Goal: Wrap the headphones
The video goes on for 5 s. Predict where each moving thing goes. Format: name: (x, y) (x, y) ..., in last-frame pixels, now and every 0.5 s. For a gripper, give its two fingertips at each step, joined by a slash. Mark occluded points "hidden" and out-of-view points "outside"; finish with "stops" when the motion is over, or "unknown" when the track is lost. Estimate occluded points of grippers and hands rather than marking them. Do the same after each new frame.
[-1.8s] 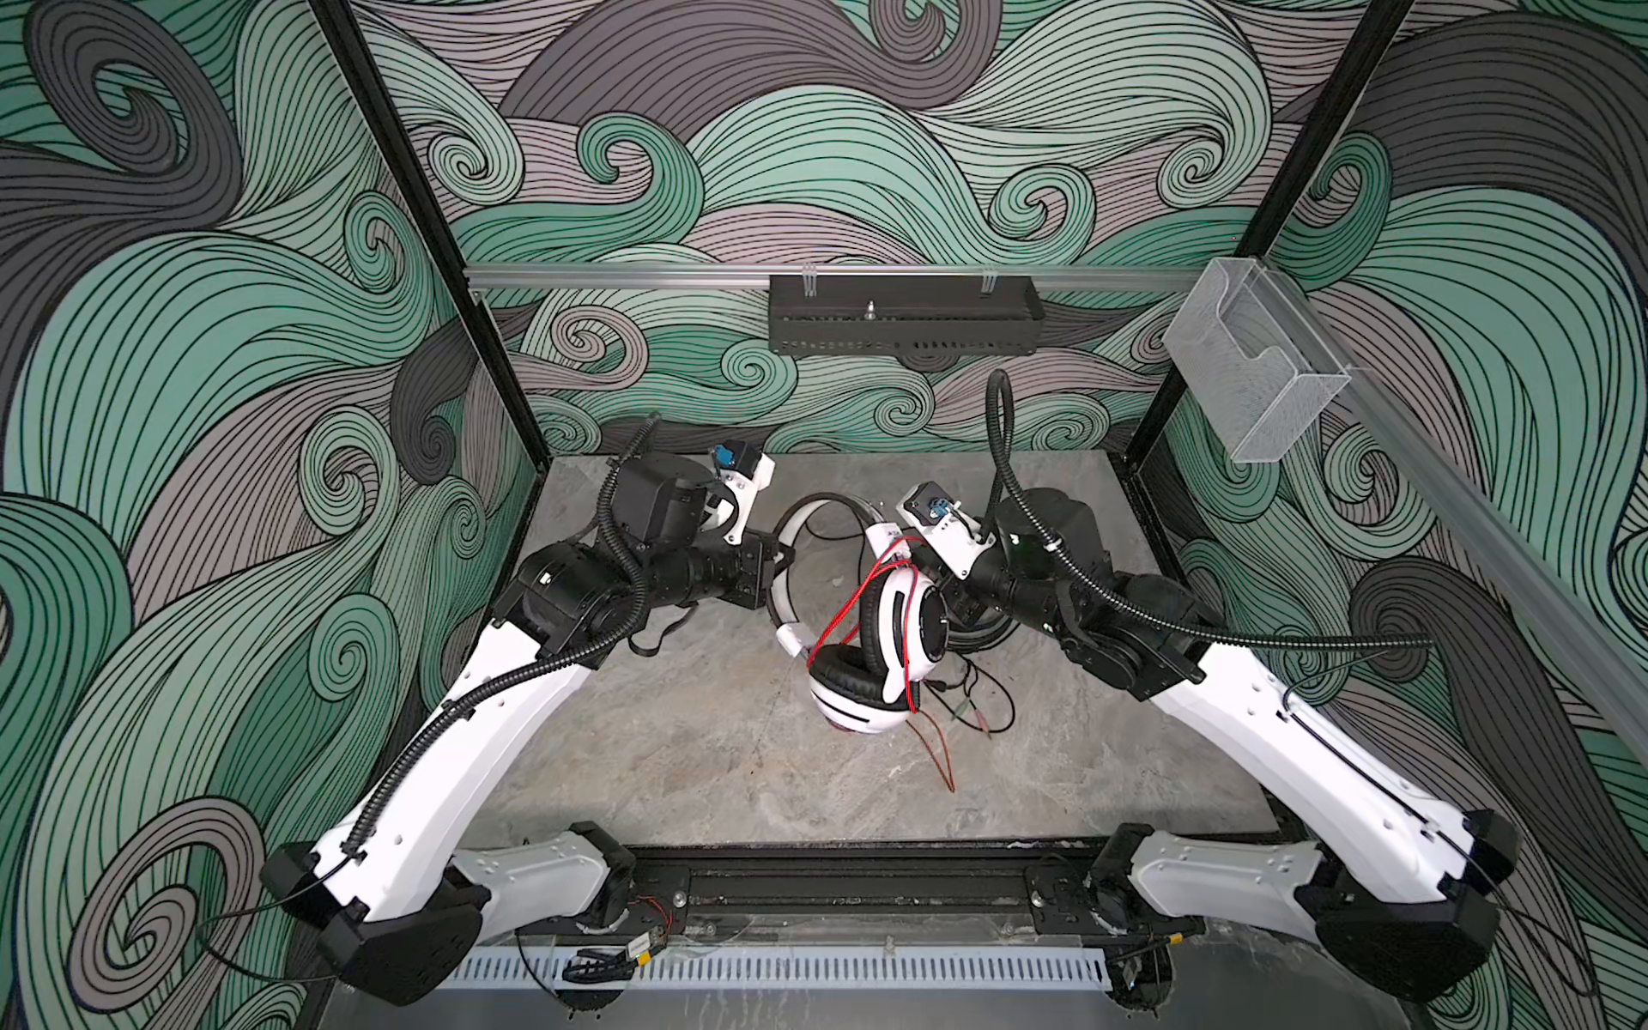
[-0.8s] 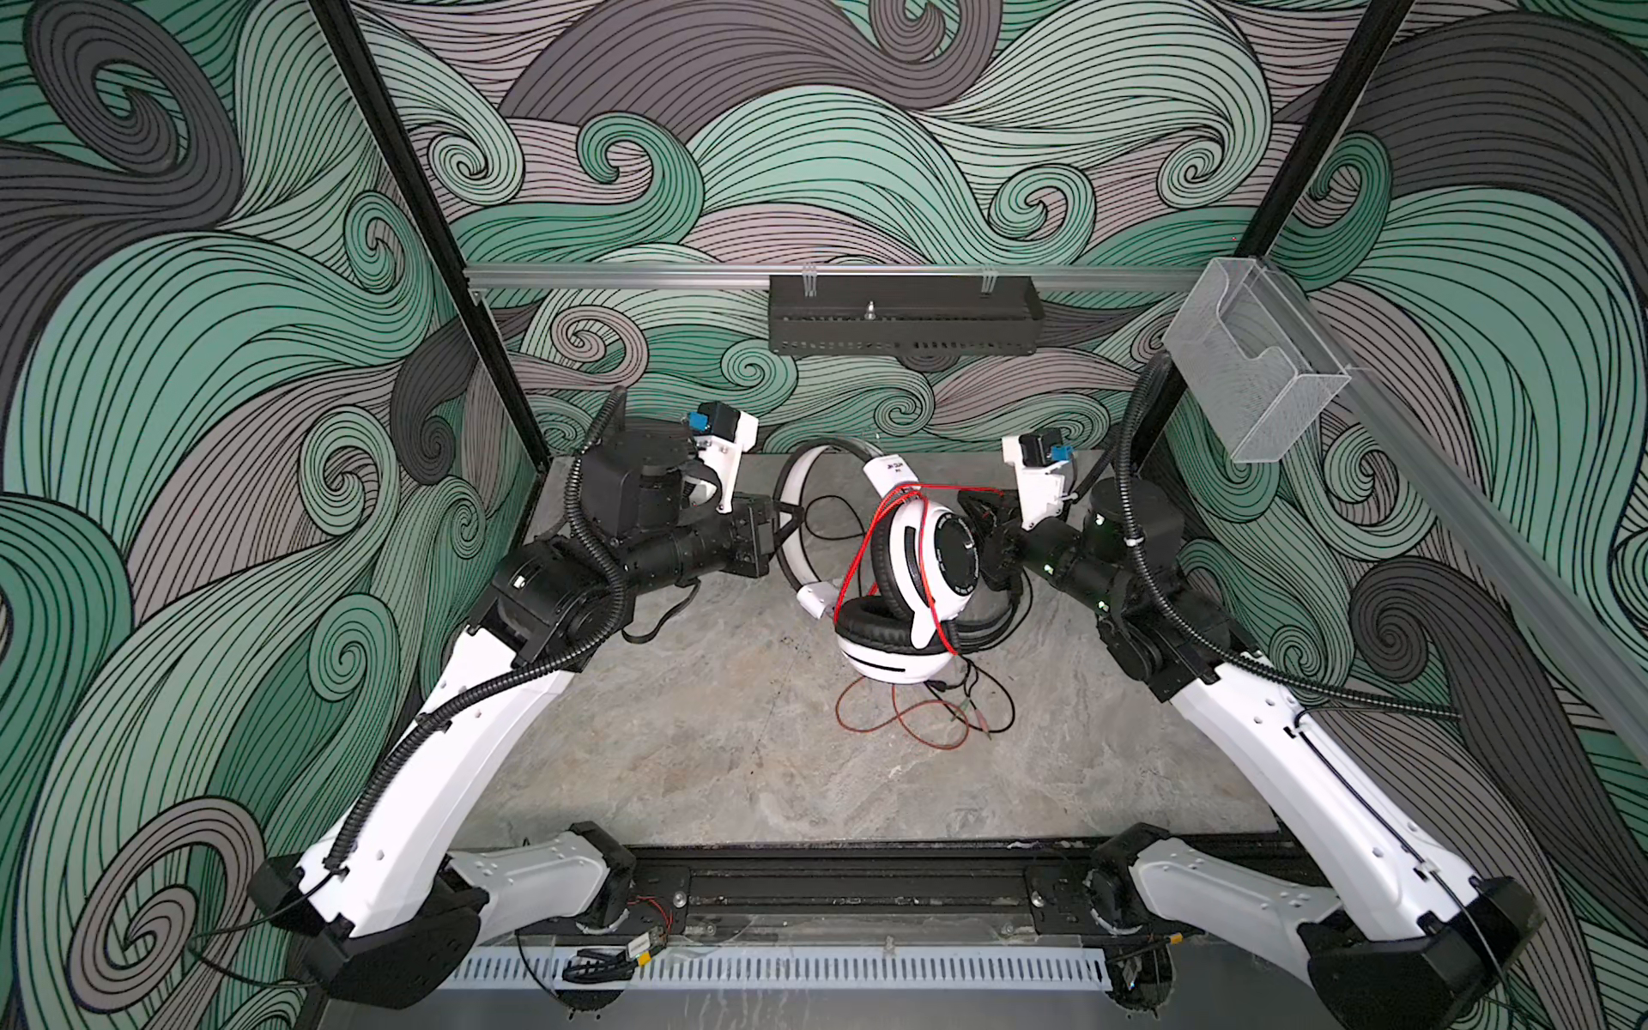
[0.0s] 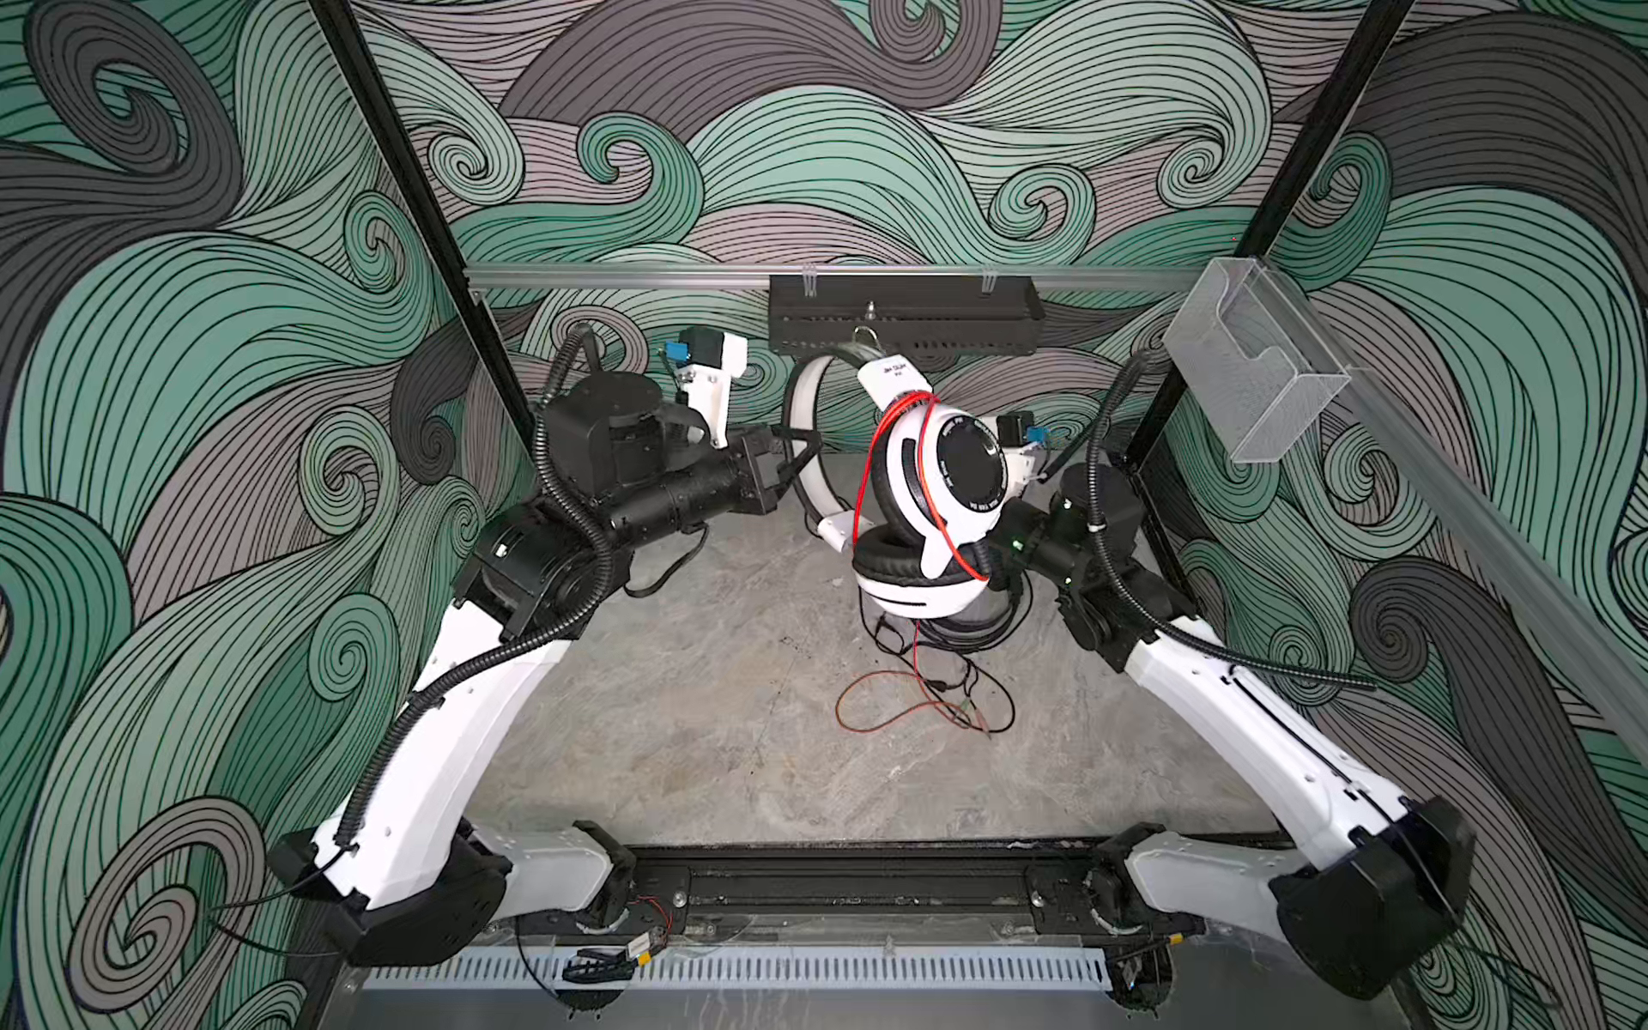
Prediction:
white headphones with red cable: (901, 489) (917, 415) (857, 397) (798, 379) (779, 450) (806, 591) (820, 622) (844, 607) (869, 554) (881, 460) (876, 376)
robot's left gripper: (818, 442)/(819, 442) (827, 376)/(829, 376) (784, 335)/(786, 334) (674, 346)/(675, 343) (689, 471)/(691, 470) (720, 556)/(723, 556) (735, 571)/(737, 572) (766, 571)/(768, 572) (786, 498)/(788, 498) (801, 403)/(803, 403) (793, 338)/(794, 337)
robot's right gripper: (914, 479)/(926, 474) (866, 500)/(875, 495) (845, 582)/(846, 581) (852, 614)/(853, 613) (842, 604)/(843, 602) (872, 526)/(873, 523) (938, 519)/(939, 518) (917, 522)/(923, 516) (881, 523)/(893, 513) (863, 524)/(872, 517) (846, 550)/(849, 548)

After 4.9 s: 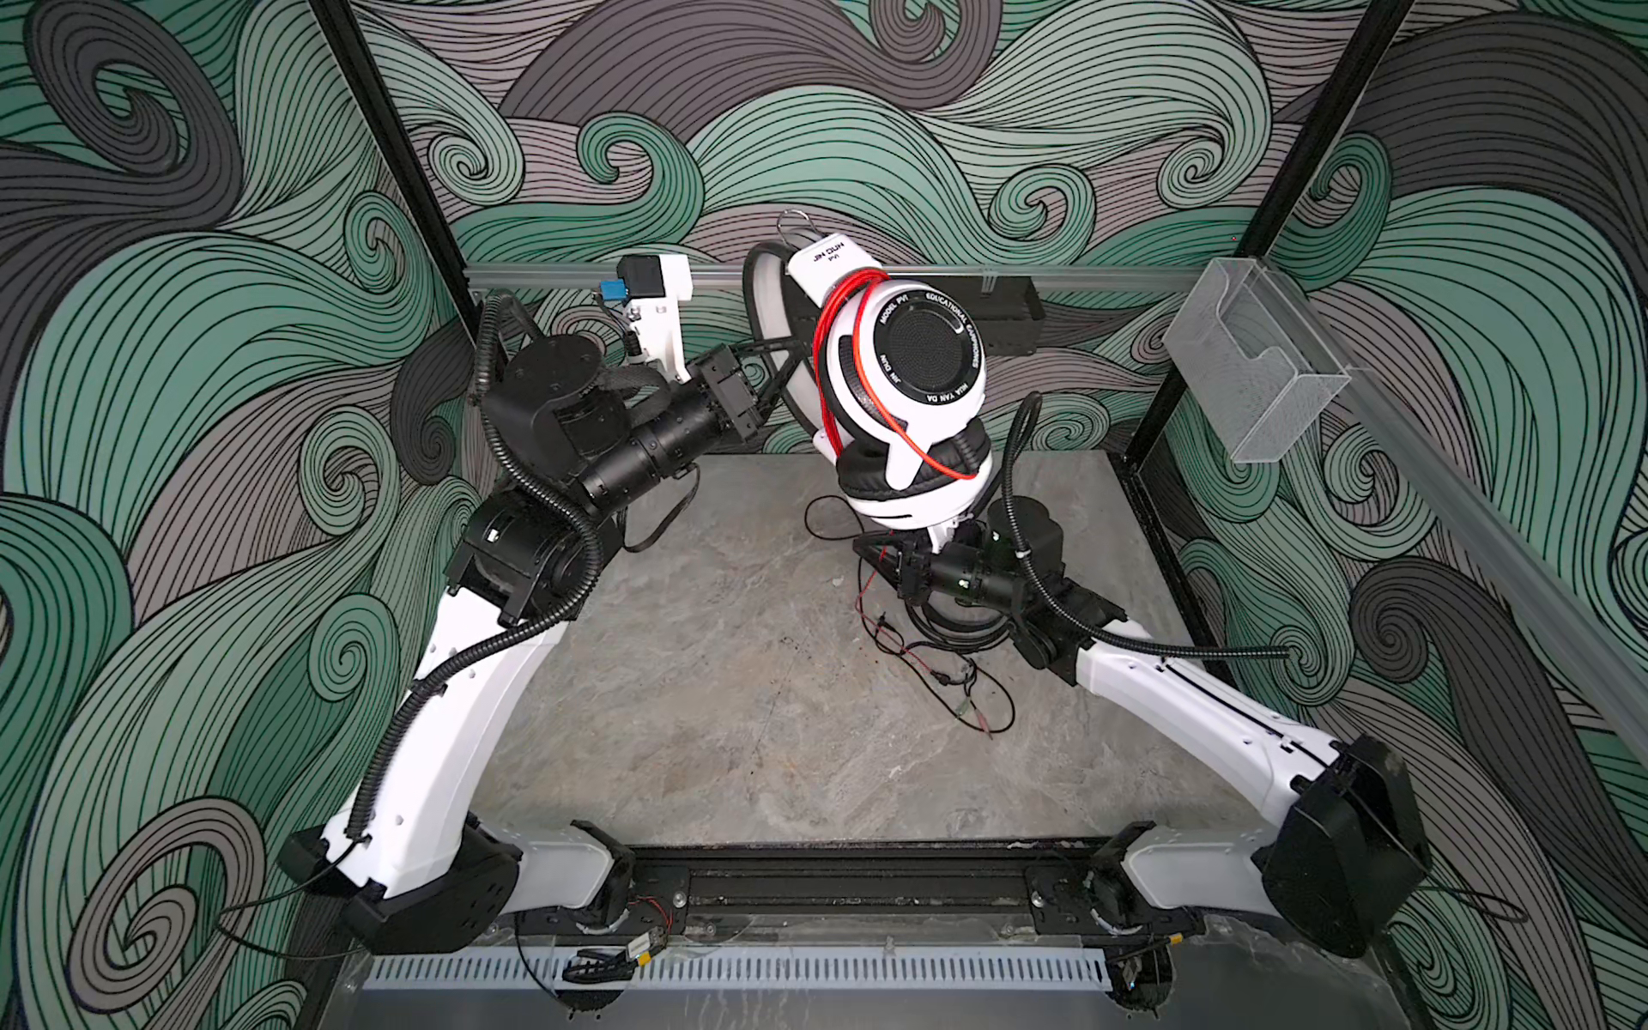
white headphones with red cable: (881, 386) (835, 341) (798, 386) (814, 515) (827, 587) (857, 579) (879, 508) (888, 429) (884, 387) (884, 381) (866, 357)
robot's left gripper: (798, 346)/(799, 345) (741, 321)/(743, 320) (689, 377)/(691, 375) (721, 499)/(724, 499) (743, 533)/(746, 533) (774, 540)/(776, 540) (788, 463)/(790, 463) (795, 386)/(797, 385) (803, 368)/(804, 367) (808, 370)/(809, 369) (793, 358)/(795, 356)
robot's right gripper: (854, 544)/(858, 541) (823, 597)/(824, 596) (845, 625)/(846, 623) (855, 574)/(856, 572) (910, 513)/(912, 511) (916, 508)/(918, 507) (895, 493)/(905, 486) (878, 517)/(884, 513) (854, 532)/(858, 528) (815, 541)/(822, 535) (817, 562)/(818, 561)

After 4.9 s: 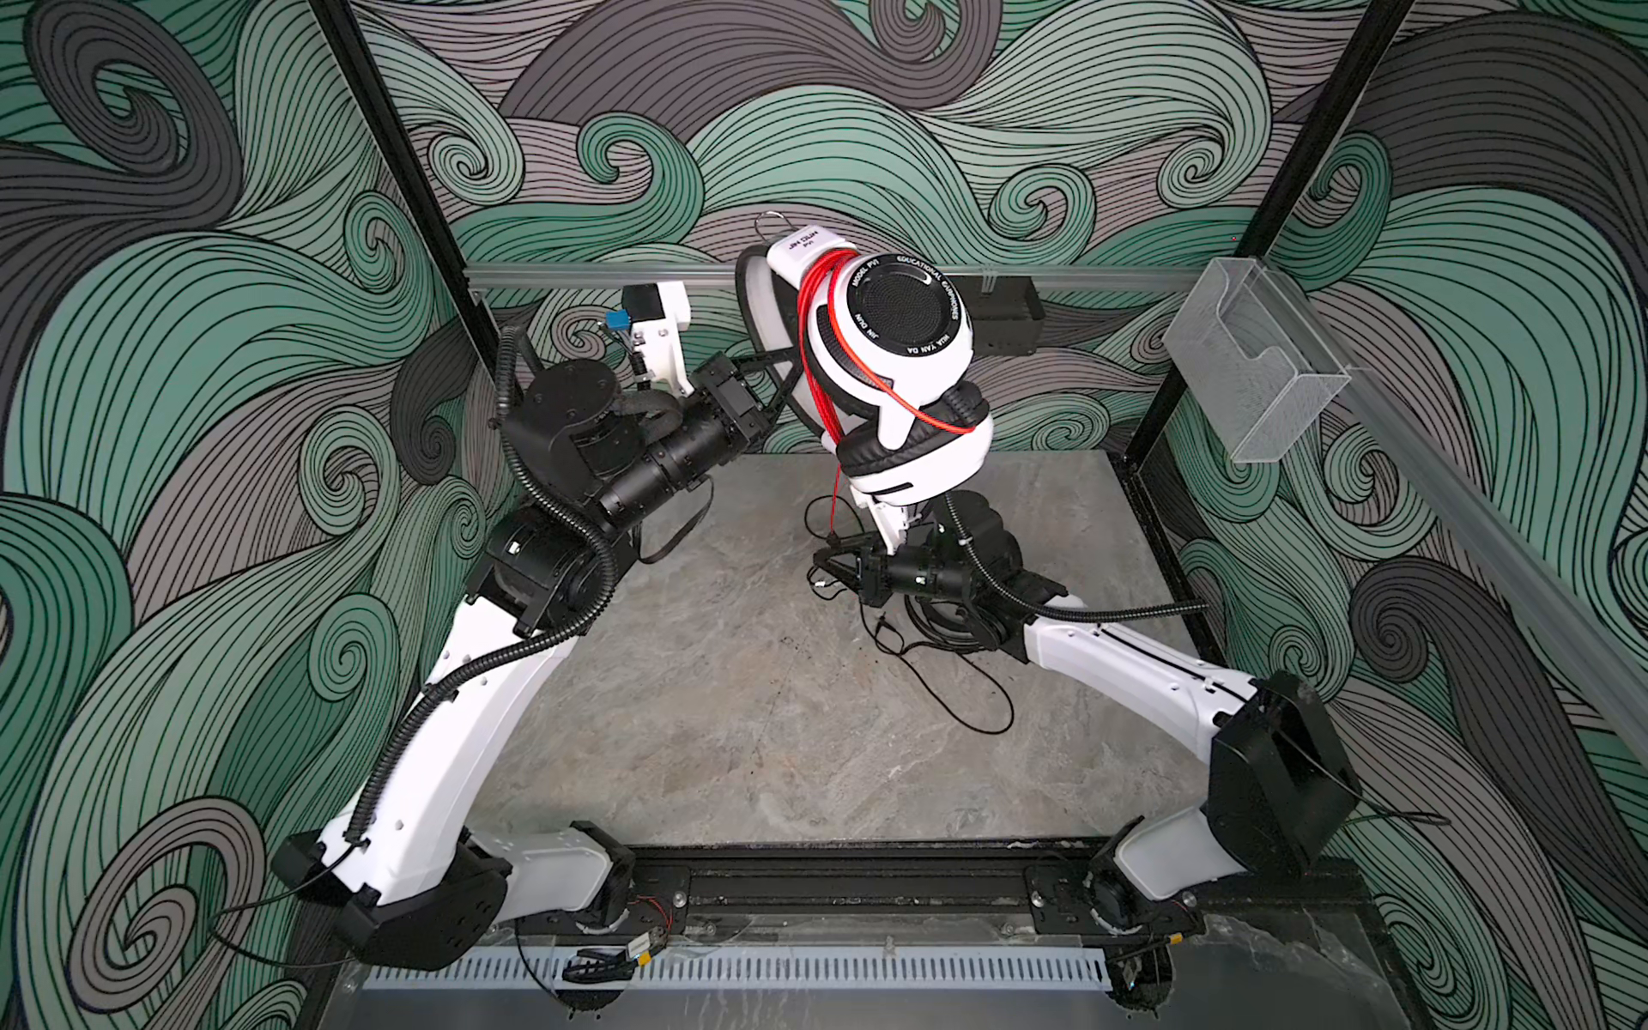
white headphones with red cable: (875, 368) (827, 312) (825, 358) (804, 518) (803, 594) (833, 593) (862, 570) (865, 529) (847, 507) (801, 528) (755, 575)
robot's left gripper: (801, 357)/(802, 356) (743, 338)/(744, 337) (729, 368)/(731, 366) (726, 495)/(728, 496) (723, 545)/(725, 545) (755, 549)/(757, 550) (778, 516)/(780, 516) (780, 482)/(782, 482) (768, 473)/(770, 473) (720, 519)/(723, 518) (672, 599)/(673, 598)
robot's right gripper: (815, 557)/(817, 556) (830, 597)/(831, 596) (832, 651)/(833, 649) (866, 559)/(867, 557) (924, 509)/(925, 508) (909, 549)/(911, 548) (876, 537)/(880, 530) (877, 542)/(883, 529) (882, 550)/(890, 539) (926, 592)/(945, 580) (939, 604)/(960, 592)

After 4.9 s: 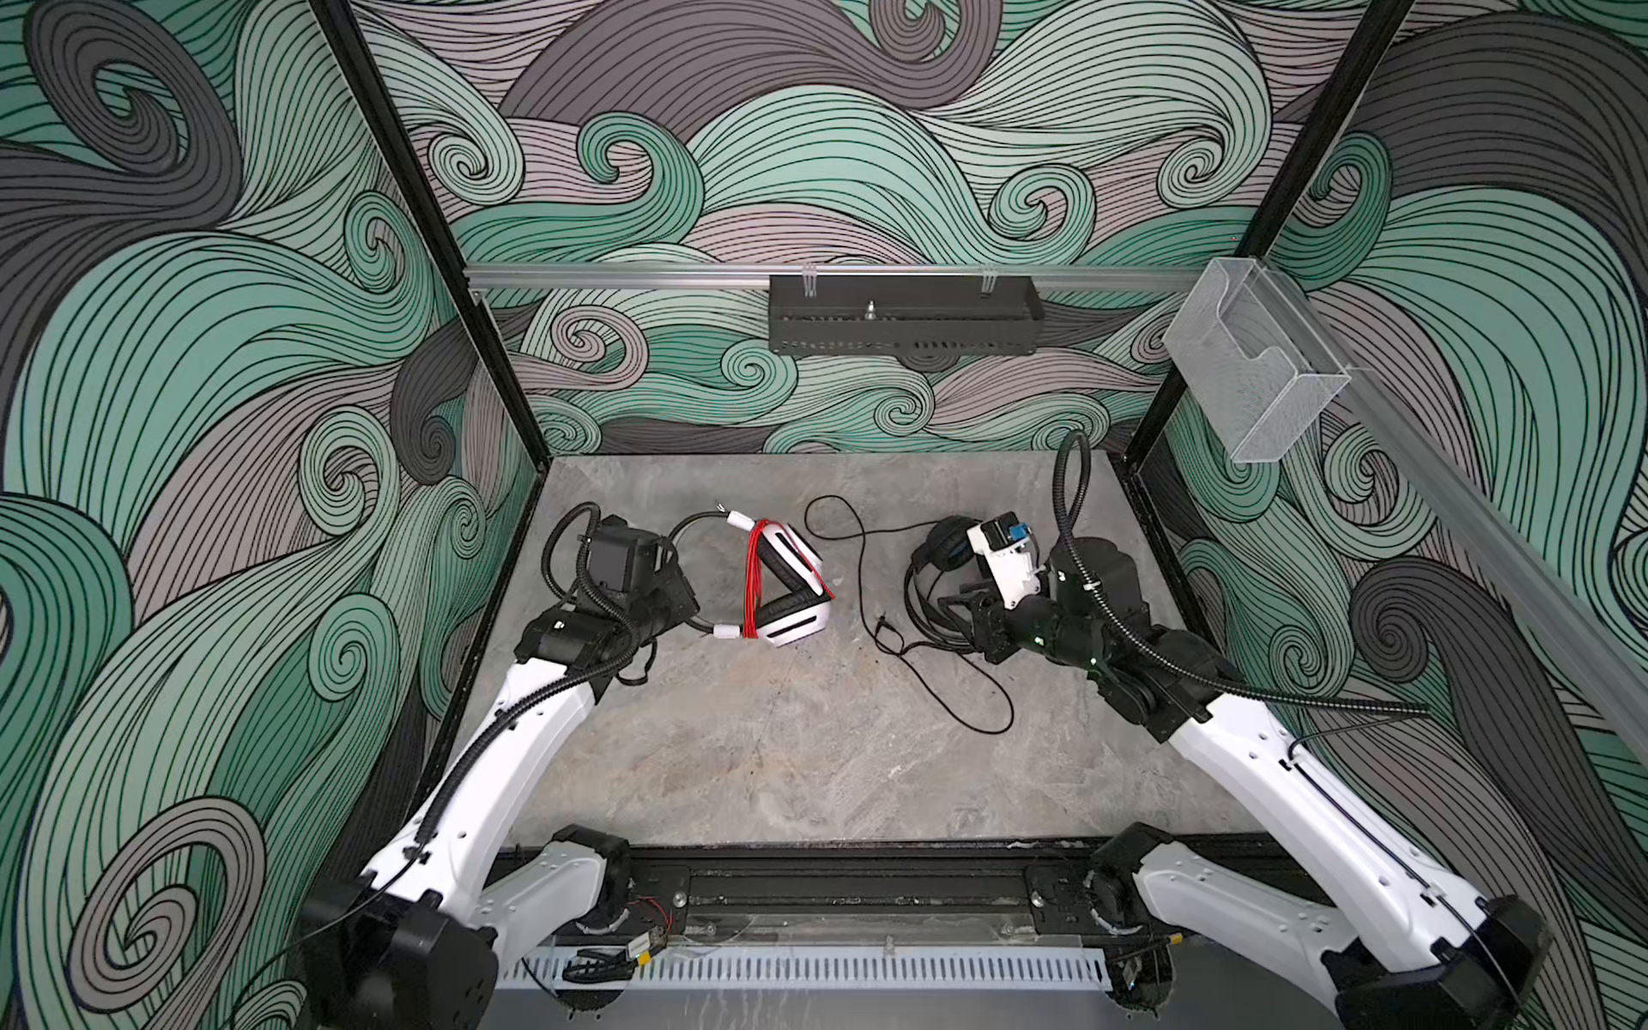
white headphones with red cable: (757, 577) (744, 566) (739, 543) stops
black and blue headphones with black cable: (966, 587) (966, 587) (966, 587) (966, 587) (966, 587) (966, 587) (966, 587) (947, 608) (925, 614) stops
robot's left gripper: (678, 593)/(680, 592) (675, 591)/(677, 590) (682, 570)/(684, 569) (665, 577)/(689, 560) (656, 550)/(703, 529) (785, 622)/(833, 615) (793, 628)/(838, 619) (789, 629)/(835, 620) (776, 627)/(819, 617) (823, 624)/(869, 611) (843, 632)/(878, 623)
robot's right gripper: (939, 603)/(960, 591) (942, 598)/(962, 585) (944, 596)/(964, 583) (943, 596)/(964, 583) (948, 591)/(985, 576) (968, 585)/(1011, 583) (931, 609)/(972, 607) (902, 653)/(943, 652) (844, 632)/(879, 635) (943, 582)/(997, 575) (957, 620)/(1018, 606)

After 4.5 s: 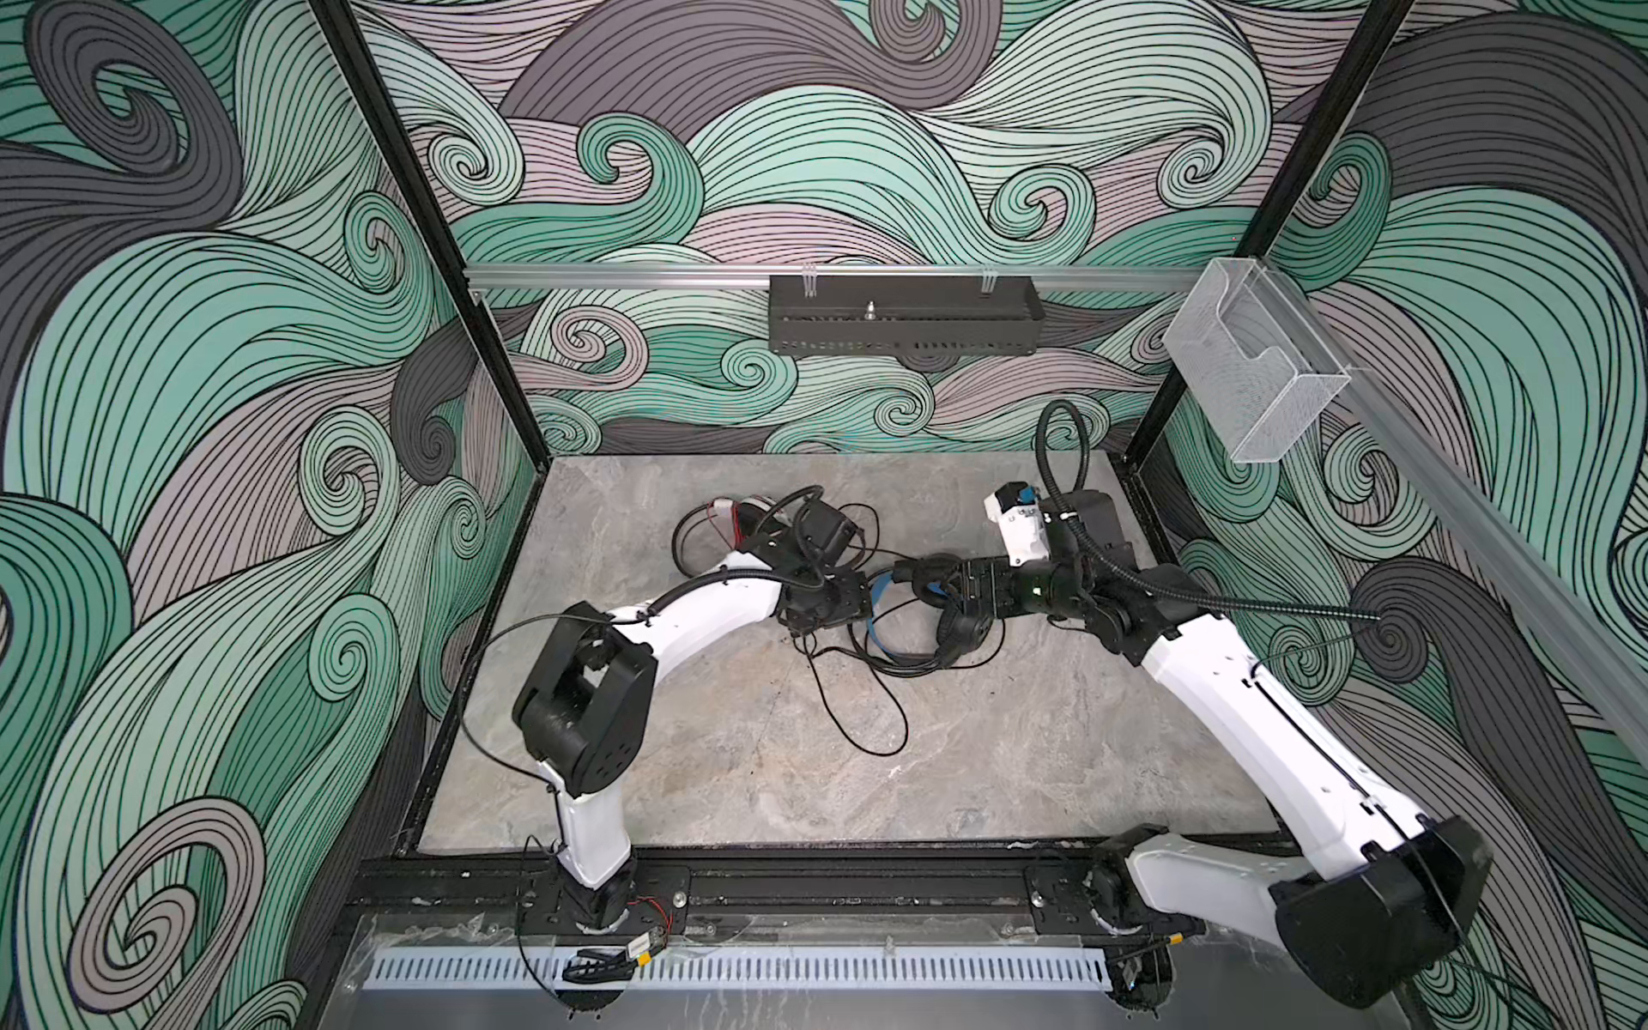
black and blue headphones with black cable: (922, 613) (922, 611) (922, 609) (914, 596) (896, 567) (880, 548) (893, 596) (913, 653) (919, 668) (952, 639) (949, 639)
robot's left gripper: (823, 624)/(869, 611) (843, 632)/(878, 623) (853, 633)/(869, 629) (854, 603)/(857, 603) (828, 533)/(831, 535) (789, 491)/(792, 493) (817, 545)/(819, 548) (861, 554)/(863, 558) (872, 563)/(874, 567) (849, 566)/(886, 611) (752, 629)/(802, 637)
robot's right gripper: (943, 582)/(997, 575) (957, 620)/(1018, 606) (961, 619)/(1022, 603) (964, 618)/(1027, 601) (976, 552)/(1040, 525) (979, 590)/(1035, 546) (949, 541)/(997, 510) (911, 598)/(942, 578) (909, 606)/(922, 595) (925, 599)/(942, 588) (929, 595)/(950, 576)

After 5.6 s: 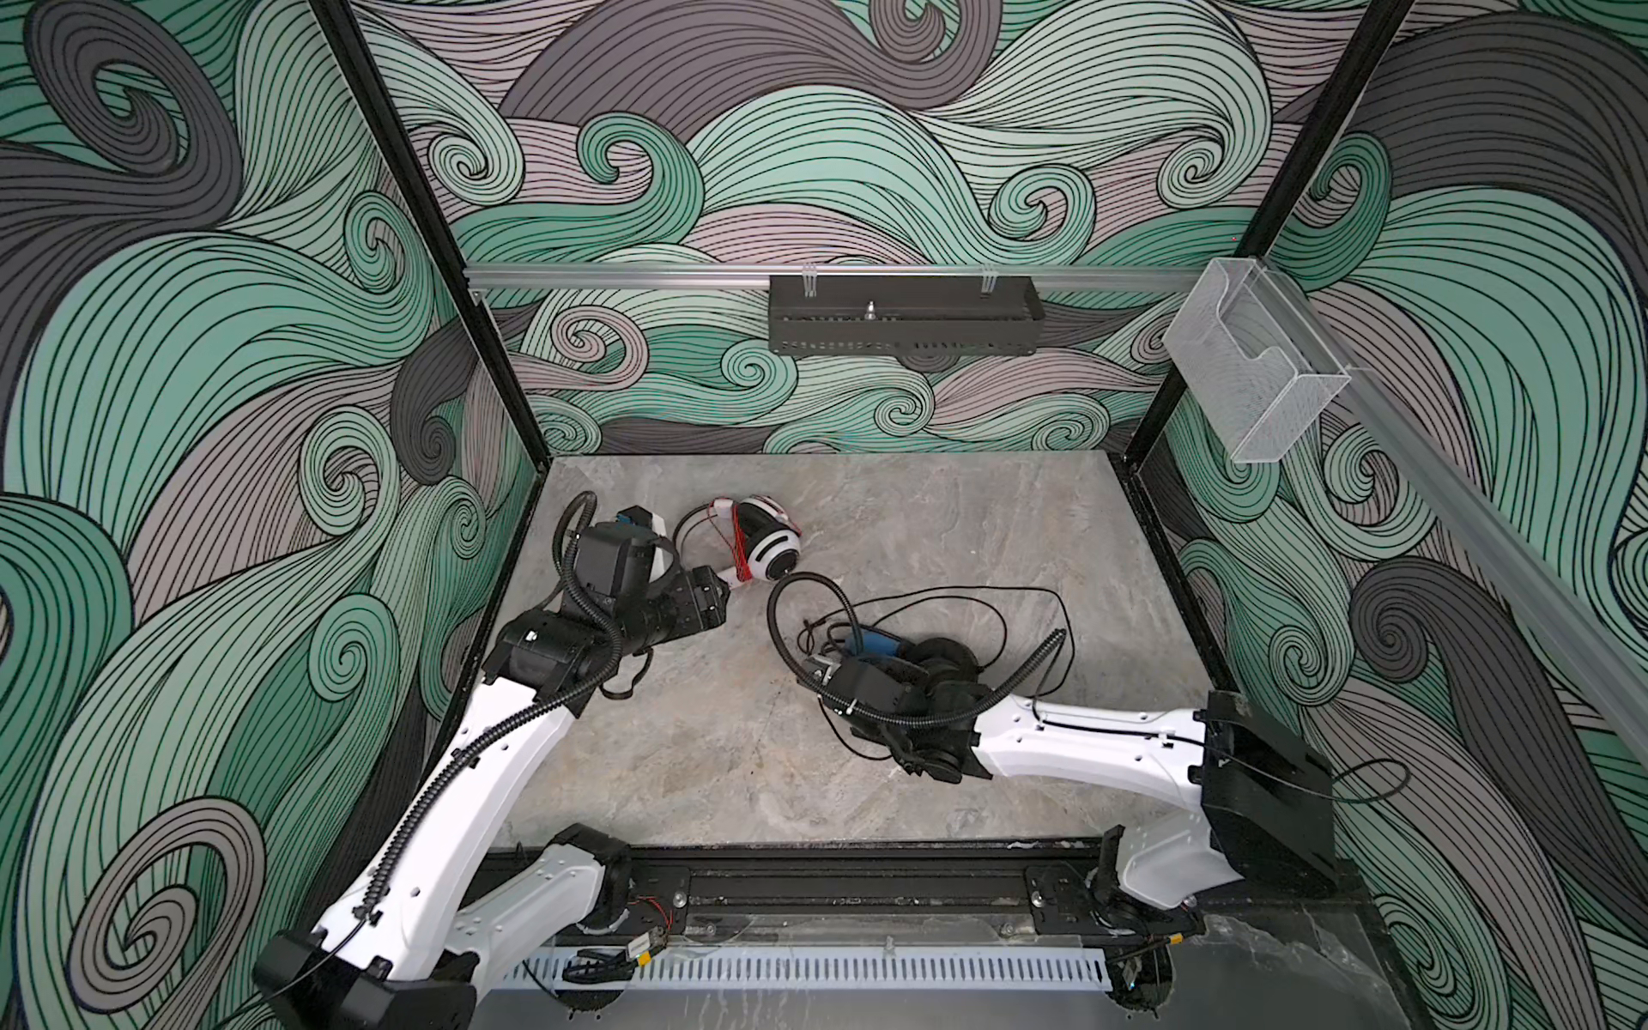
black and blue headphones with black cable: (899, 688) (888, 700) (886, 706) (886, 706) (886, 706) (881, 695) (857, 634) (843, 534) (842, 518) (822, 495) (789, 458)
robot's left gripper: (677, 606)/(729, 591) (691, 594)/(743, 582) (753, 658)/(807, 653) (786, 702)/(841, 699) (808, 712)/(829, 712) (804, 687)/(807, 687) (773, 577)/(776, 578) (744, 478)/(748, 479) (742, 474)/(745, 475) (719, 468)/(722, 469) (690, 447)/(694, 446)
robot's right gripper: (868, 686)/(878, 660) (846, 732)/(871, 668) (878, 677)/(926, 620) (890, 675)/(941, 623) (901, 672)/(954, 624) (902, 670)/(956, 623) (914, 648)/(968, 594) (908, 664)/(954, 604) (880, 652)/(922, 601) (887, 640)/(907, 619) (898, 644)/(902, 638)

